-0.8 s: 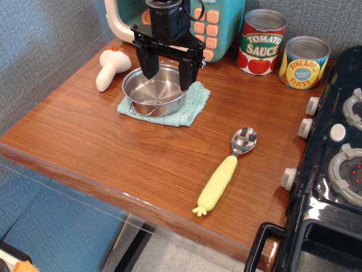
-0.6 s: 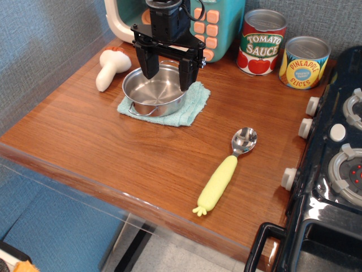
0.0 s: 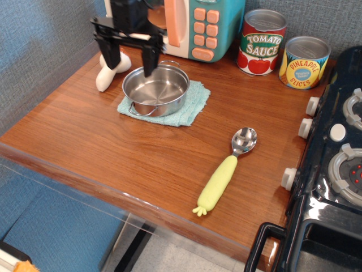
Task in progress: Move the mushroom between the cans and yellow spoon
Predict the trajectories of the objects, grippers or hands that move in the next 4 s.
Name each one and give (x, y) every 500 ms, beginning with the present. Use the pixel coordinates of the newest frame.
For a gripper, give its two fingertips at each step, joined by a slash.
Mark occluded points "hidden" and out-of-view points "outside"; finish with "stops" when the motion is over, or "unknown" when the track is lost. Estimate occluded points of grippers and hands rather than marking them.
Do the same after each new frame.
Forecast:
toy mushroom: (112, 66) (112, 66) (110, 66) (103, 61) (127, 24) (189, 55) (250, 87) (275, 101) (275, 103)
black robot gripper: (113, 69)/(148, 76) (92, 68)/(127, 74) (89, 76)/(117, 82) (89, 76)/(107, 80) (118, 37)/(134, 40) (174, 68)/(190, 73) (230, 99)/(247, 105) (245, 98)/(273, 110) (234, 86)/(272, 103)

